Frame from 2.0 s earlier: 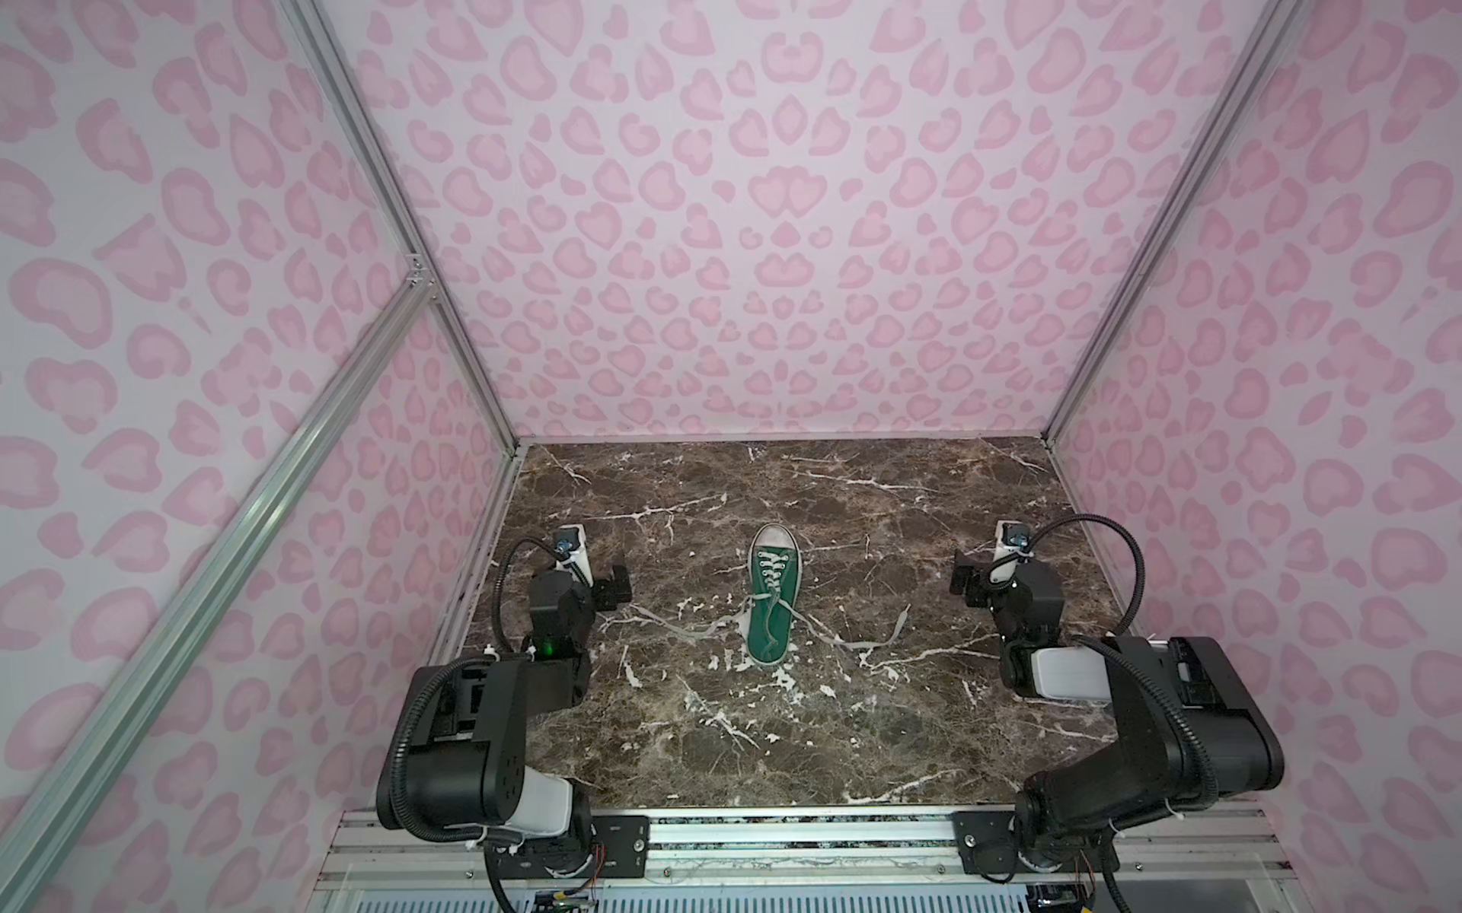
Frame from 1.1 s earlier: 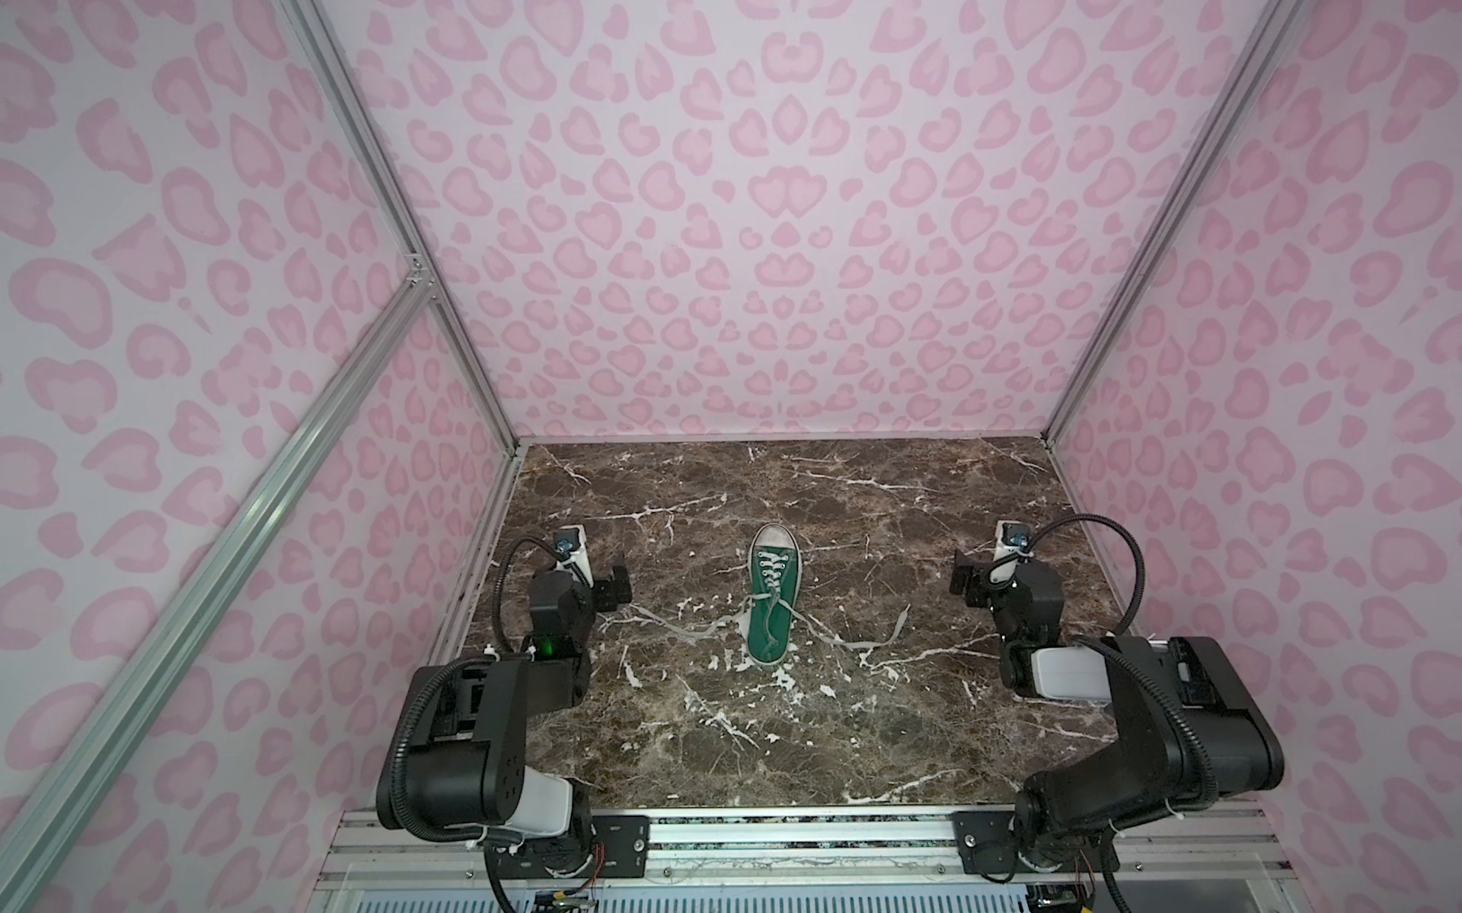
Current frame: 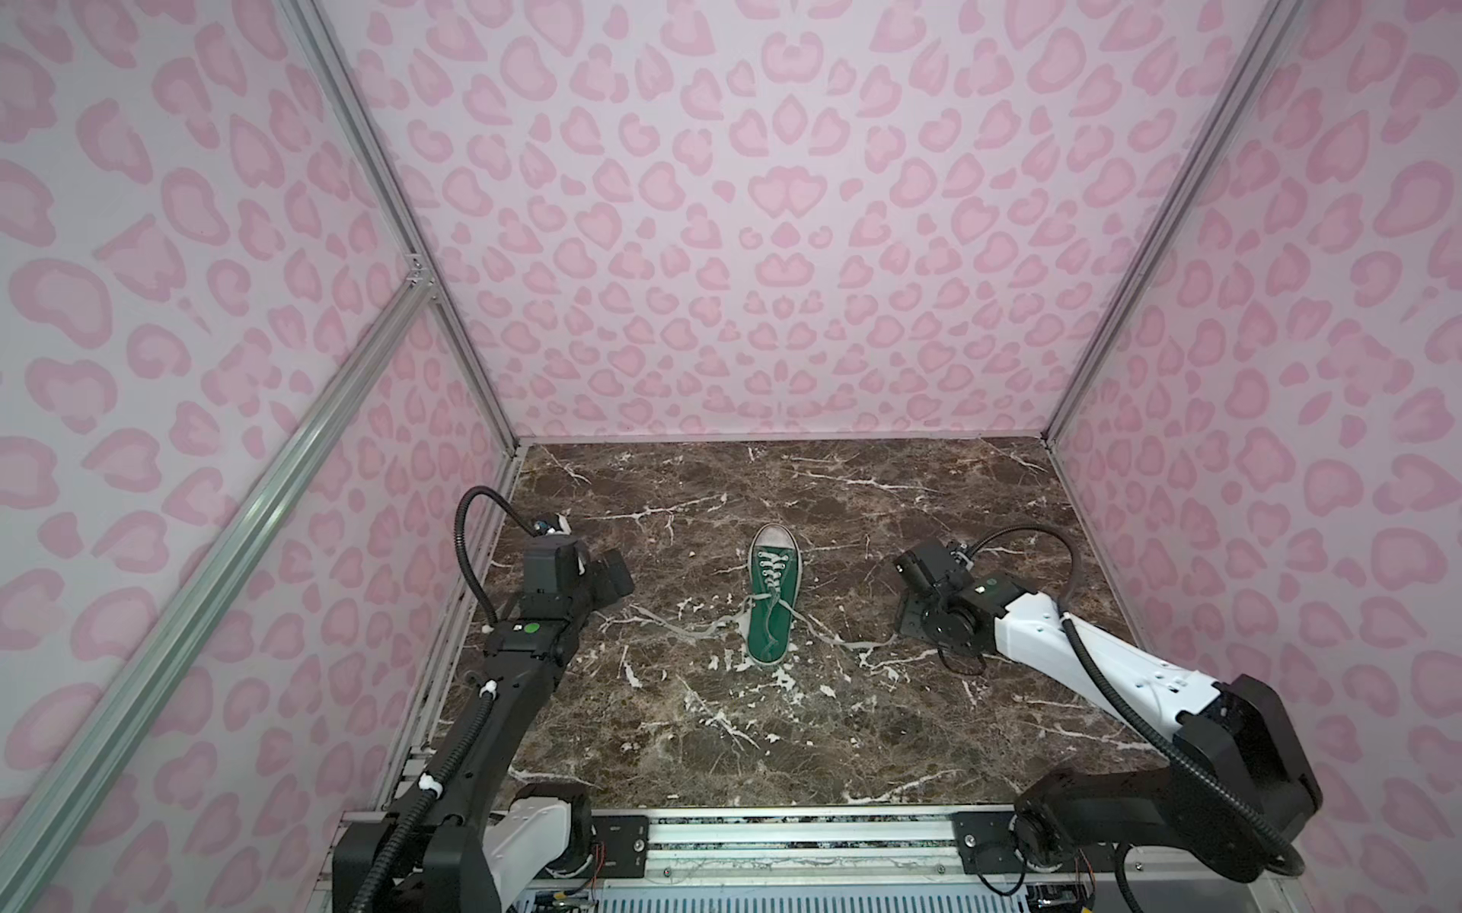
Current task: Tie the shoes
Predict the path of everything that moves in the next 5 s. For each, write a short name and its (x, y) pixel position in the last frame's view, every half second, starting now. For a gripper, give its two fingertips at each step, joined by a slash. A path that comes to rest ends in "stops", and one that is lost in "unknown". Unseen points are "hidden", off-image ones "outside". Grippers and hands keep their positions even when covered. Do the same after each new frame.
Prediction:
robot's left gripper: (565, 578)/(618, 557) (586, 615)/(634, 592) (592, 617)/(638, 595) (595, 616)/(640, 596) (596, 618)/(640, 597) (598, 623)/(642, 602) (600, 629)/(643, 608) (617, 631)/(655, 613) (632, 626)/(659, 613) (654, 616)/(667, 611) (678, 565)/(678, 565)
robot's right gripper: (906, 618)/(949, 632) (886, 632)/(910, 640) (885, 638)/(895, 641) (885, 622)/(885, 622) (794, 523)/(794, 523) (713, 516)/(714, 516) (680, 547)/(694, 546) (701, 515)/(733, 516) (797, 513)/(830, 519) (856, 530)/(889, 538) (900, 544)/(933, 556)

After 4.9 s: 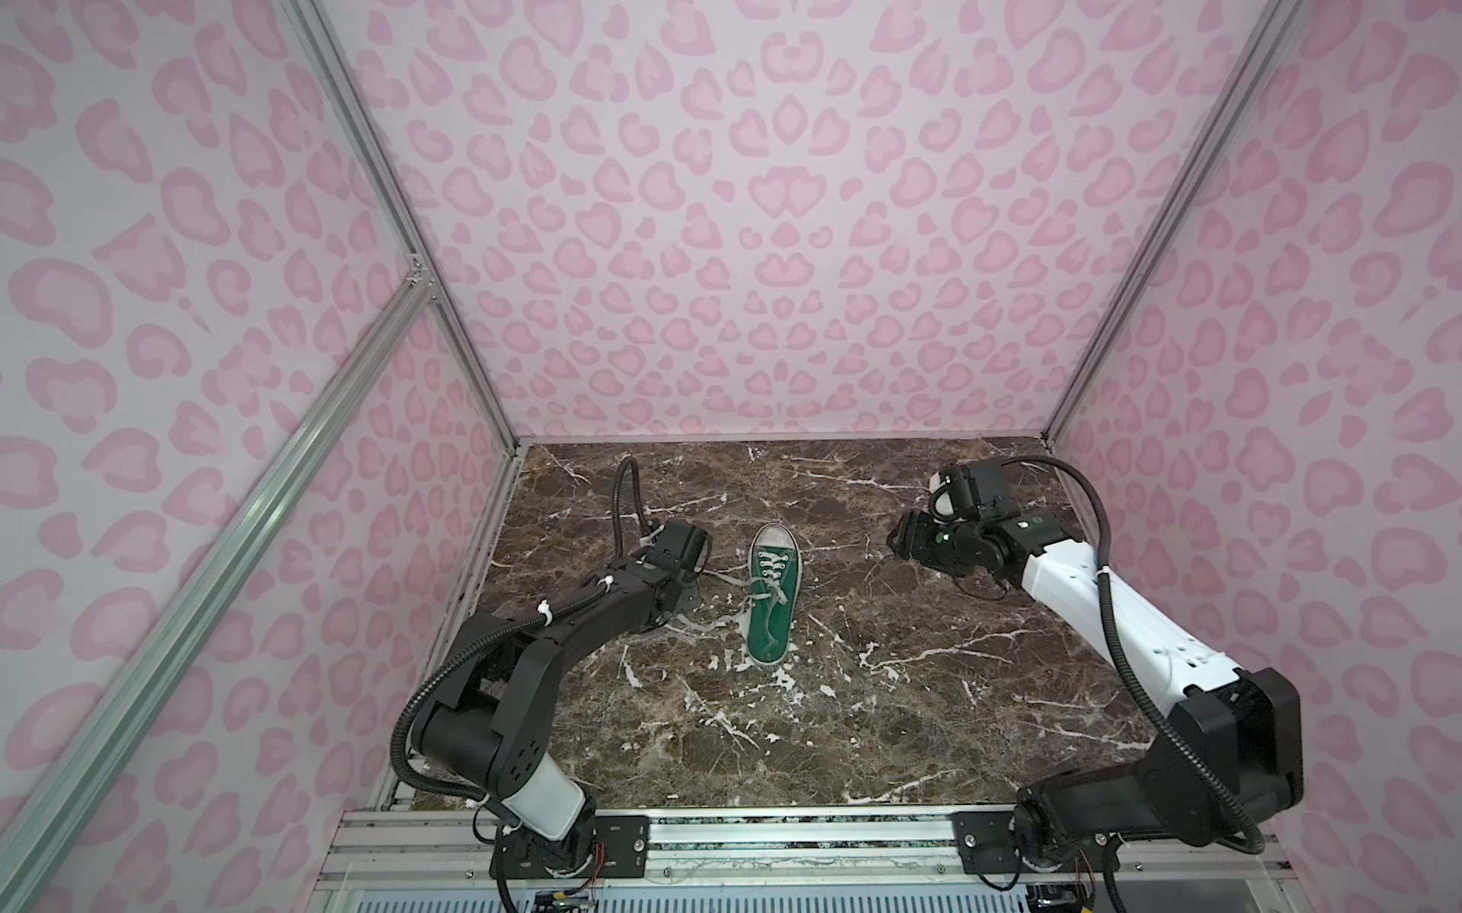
white shoelace: (745, 593) (764, 585) stops
robot's left gripper: (666, 592)/(667, 592) (750, 476)/(750, 476) (884, 509)/(885, 509) (904, 570)/(923, 581) (862, 546)/(894, 561) (758, 558)/(790, 565) (730, 583)/(762, 588) (724, 586)/(756, 590) (723, 584)/(754, 588) (732, 590)/(762, 592) (740, 597)/(768, 598)
robot's right gripper: (889, 540)/(922, 551) (922, 558)/(955, 571) (978, 581)/(1012, 601) (984, 589)/(1019, 609) (973, 590)/(1010, 601) (896, 613)/(926, 606) (884, 630)/(902, 618) (885, 628)/(894, 621) (885, 626)/(887, 625) (837, 596)/(839, 597) (791, 568)/(792, 569)

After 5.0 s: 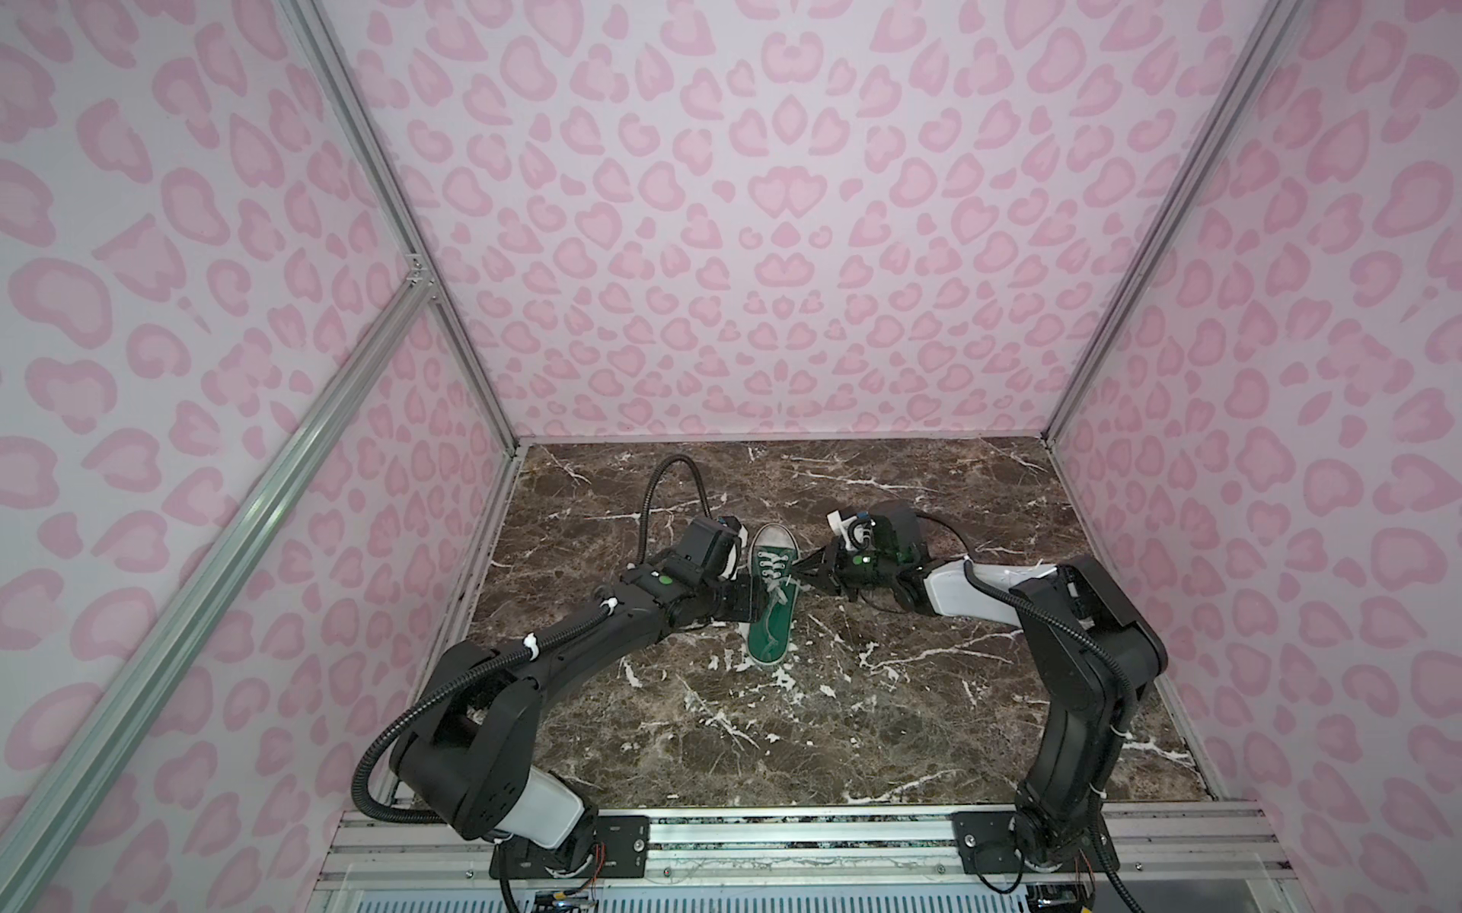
robot's left gripper: (740, 596)/(767, 597) (751, 602)/(776, 602) (756, 607)/(780, 606) (759, 608)/(783, 607) (765, 610)/(784, 609) (773, 606)/(785, 605) (773, 610)/(785, 609) (775, 610)/(786, 609) (780, 609)/(780, 609) (774, 608)/(774, 608) (756, 595)/(756, 595)
robot's right gripper: (791, 569)/(792, 570) (791, 573)/(792, 574) (787, 581)/(788, 582) (783, 588)/(784, 589) (780, 592)/(781, 594) (780, 595)/(781, 597) (779, 597)/(779, 599) (777, 595)/(777, 596) (777, 592)/(778, 597) (788, 584)/(793, 597) (800, 583)/(815, 589)

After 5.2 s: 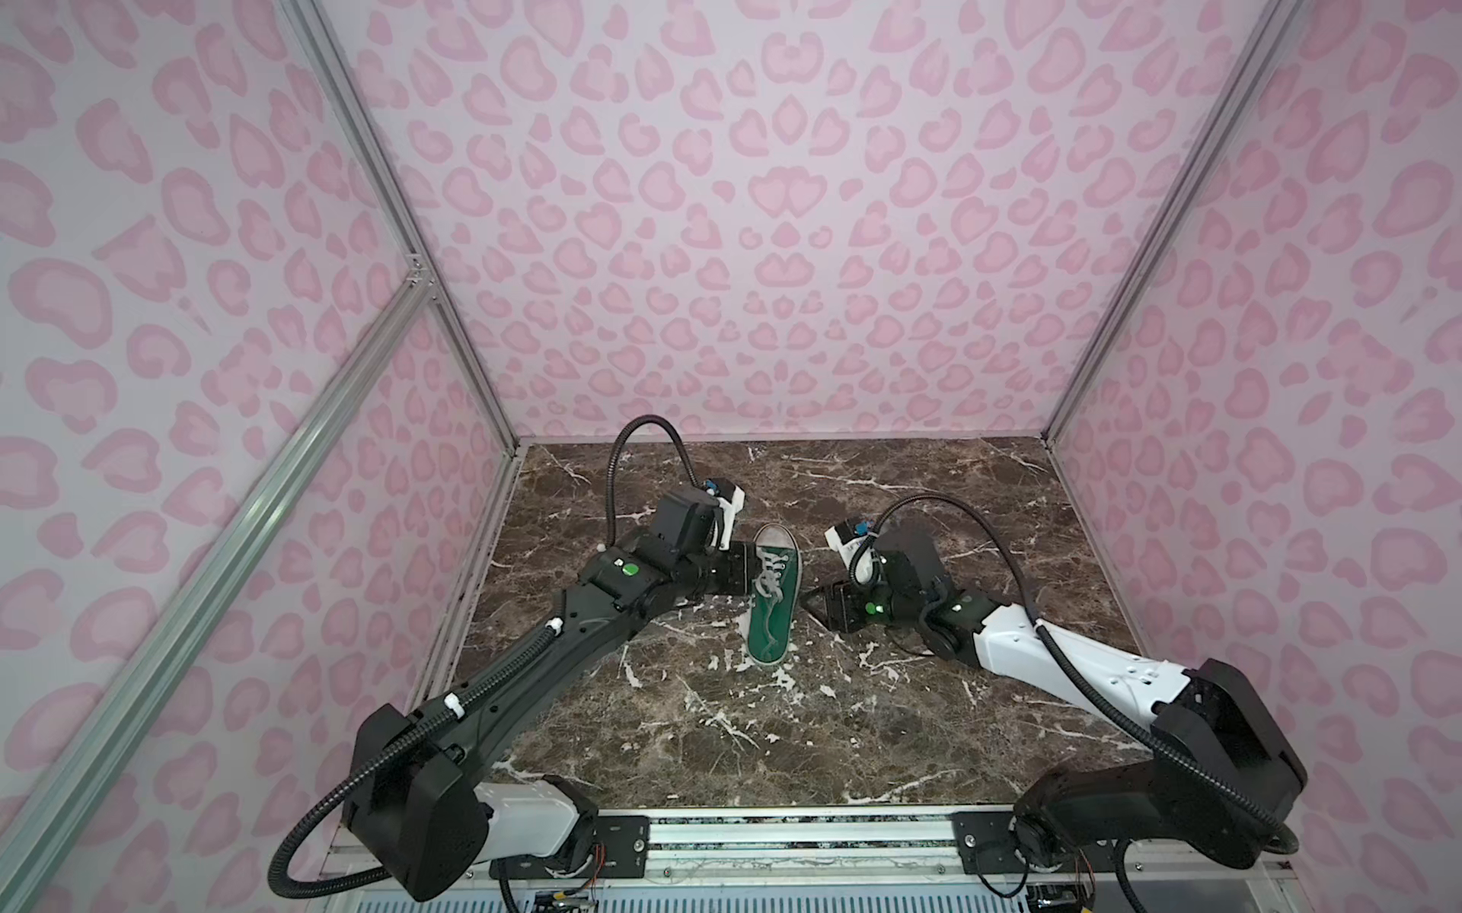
robot's left gripper: (759, 562)/(759, 562) (764, 542)/(764, 542) (761, 547)/(764, 547) (702, 540)/(728, 535) (703, 574)/(725, 569) (708, 565)/(729, 563) (715, 566)/(717, 566) (695, 550)/(695, 550) (684, 547)/(684, 547) (657, 538)/(657, 538) (651, 538)/(651, 538)
robot's right gripper: (801, 601)/(822, 593) (771, 589)/(789, 573) (766, 574)/(767, 572) (784, 575)/(784, 575) (781, 570)/(781, 570) (782, 570)/(782, 570) (786, 576)/(786, 576) (811, 581)/(811, 581) (857, 595)/(857, 595) (854, 603)/(854, 603) (865, 618)/(865, 618)

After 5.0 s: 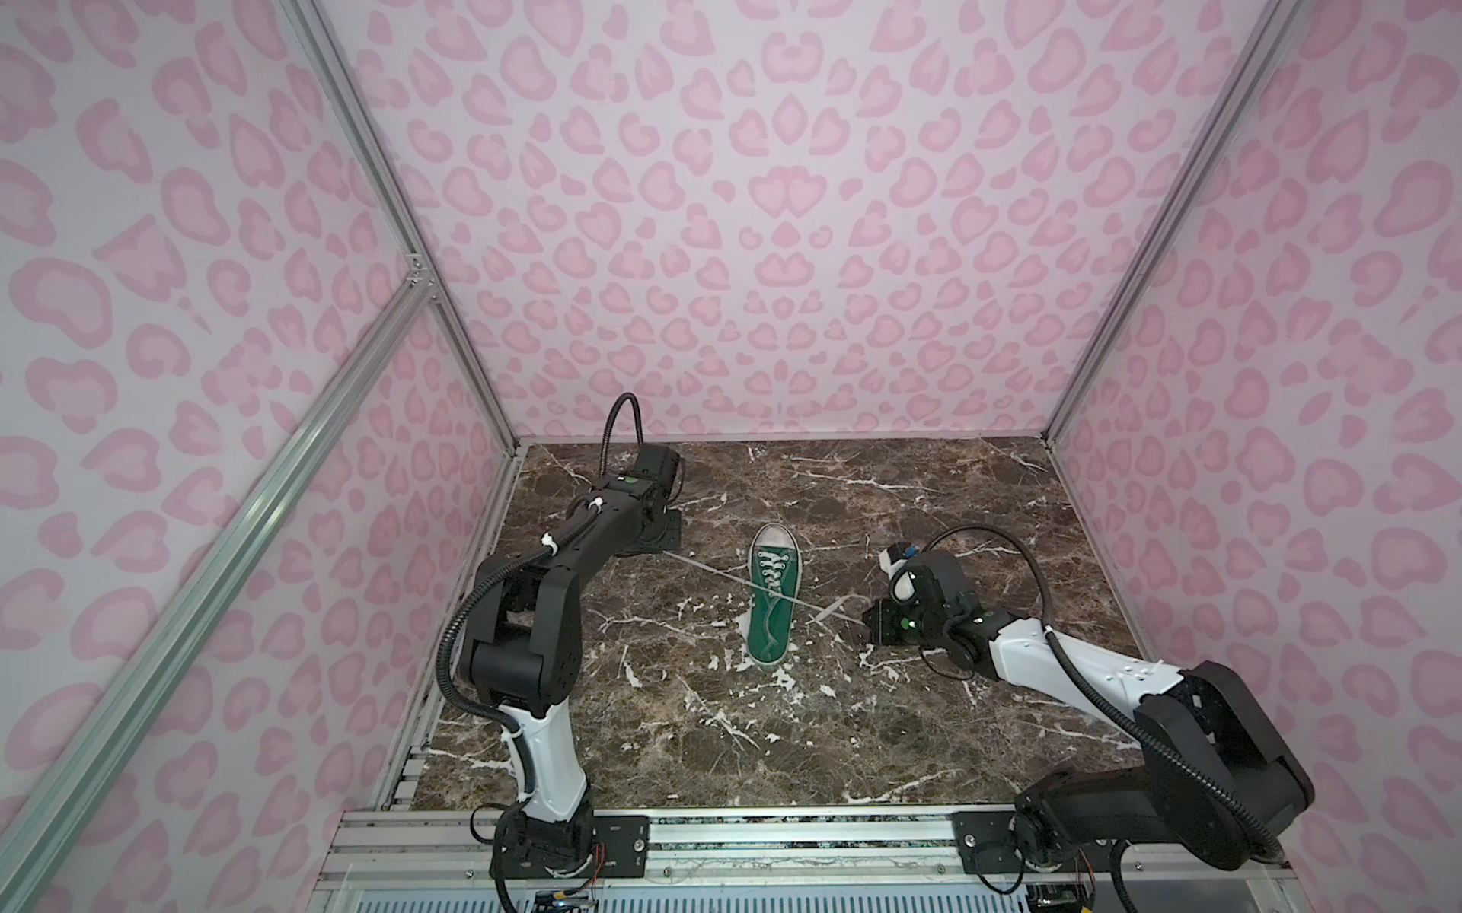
robot's left gripper: (651, 538)/(651, 538) (643, 542)/(643, 542) (647, 549)/(647, 549) (657, 557)/(657, 557) (657, 556)/(658, 556) (658, 556)/(660, 556) (658, 556)/(658, 556) (660, 563)/(660, 563) (661, 563)/(662, 563) stops
robot's right gripper: (865, 618)/(865, 618) (868, 617)/(868, 617) (860, 615)/(863, 615) (869, 602)/(890, 606) (824, 612)/(850, 621) (815, 610)/(833, 620) (836, 605)/(836, 606) (888, 587)/(894, 598) (961, 605)/(973, 626) (920, 607)/(940, 626) (845, 592)/(867, 610)

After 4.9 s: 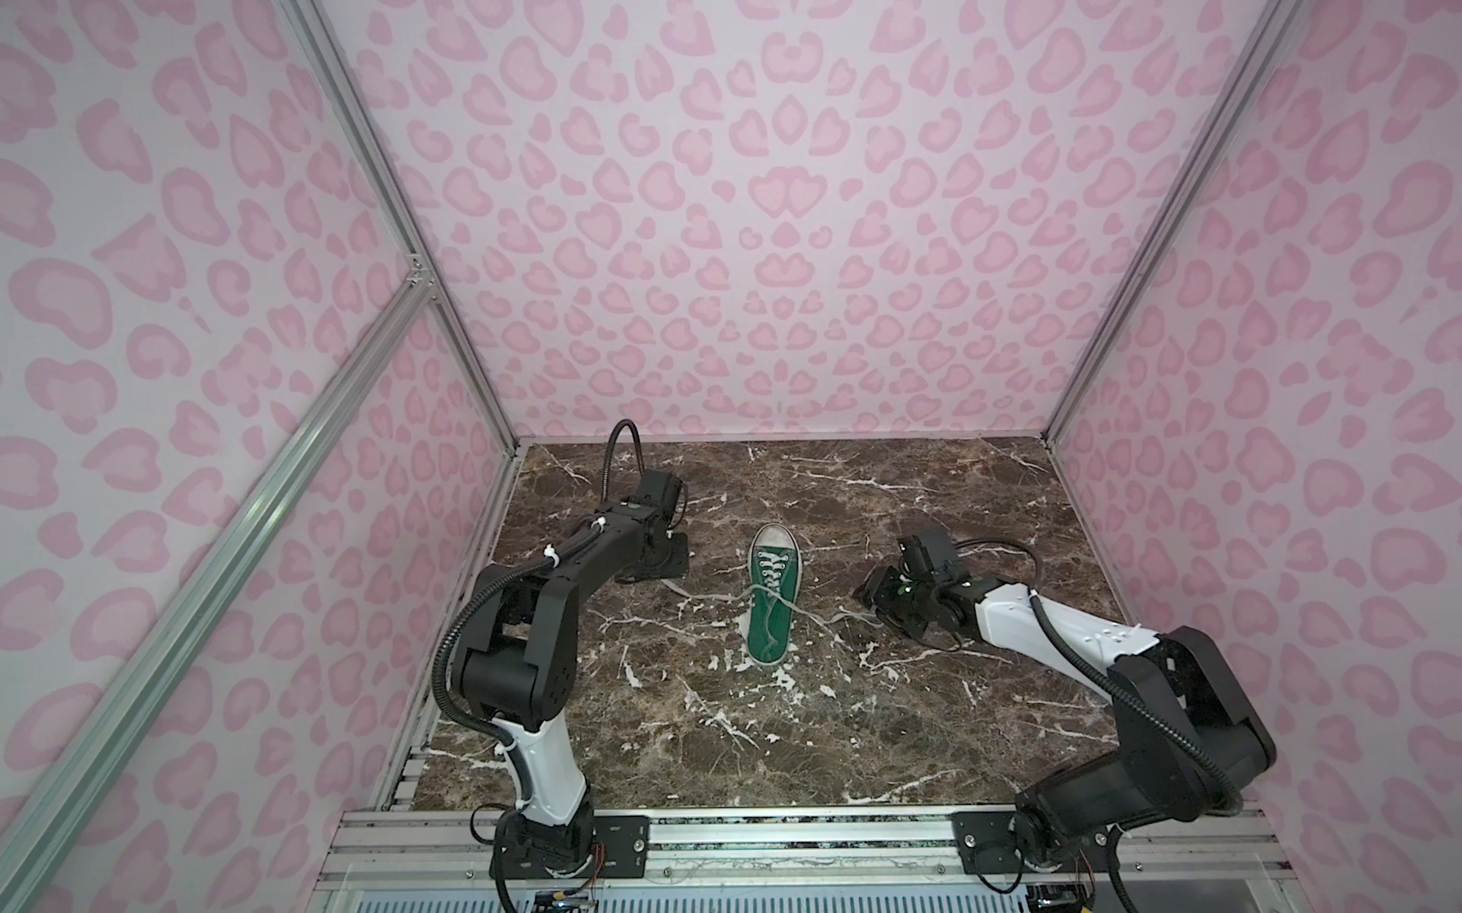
robot's left gripper: (656, 565)/(673, 564) (654, 568)/(674, 567) (653, 568)/(673, 567) (653, 569)/(673, 567) (652, 570)/(672, 568) (648, 576)/(669, 573) (649, 593)/(670, 589) (652, 607)/(672, 603) (653, 609)/(673, 605) (659, 611)/(680, 607) (683, 595)/(704, 592)
robot's right gripper: (854, 596)/(876, 614) (847, 599)/(871, 617) (874, 606)/(896, 616) (880, 622)/(892, 627) (884, 622)/(884, 622) (848, 552)/(848, 552) (764, 527)/(764, 527) (719, 528)/(719, 528) (715, 547)/(718, 548) (711, 528)/(732, 534) (787, 530)/(809, 538)

